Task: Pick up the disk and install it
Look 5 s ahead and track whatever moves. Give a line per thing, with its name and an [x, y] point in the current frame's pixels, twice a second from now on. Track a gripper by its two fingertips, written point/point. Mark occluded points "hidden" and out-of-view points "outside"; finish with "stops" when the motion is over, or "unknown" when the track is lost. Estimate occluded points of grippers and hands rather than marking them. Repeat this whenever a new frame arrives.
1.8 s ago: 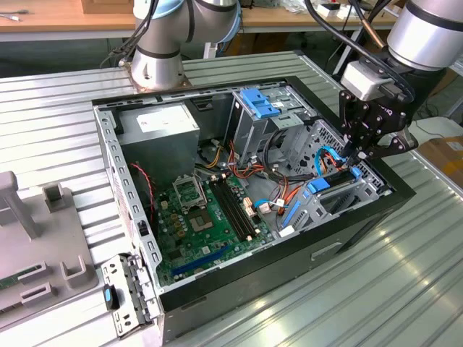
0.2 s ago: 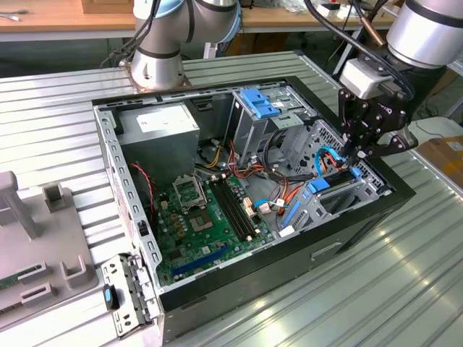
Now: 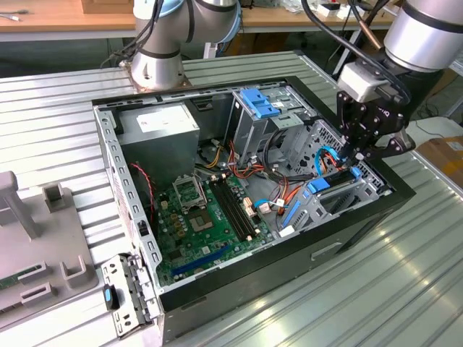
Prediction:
gripper: [346, 155]/[353, 162] [344, 157]/[350, 163] [341, 159]/[347, 166] [342, 159]/[347, 166] [343, 161]/[346, 164] [343, 161]/[346, 164] [343, 163]/[345, 165] [341, 165]/[343, 167] stops

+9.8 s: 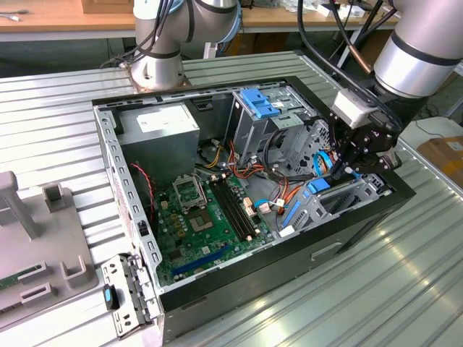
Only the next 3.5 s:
gripper: [339, 171]/[341, 174] [338, 171]/[341, 175] [338, 168]/[344, 174] [341, 164]/[347, 170] [345, 159]/[350, 165] stops

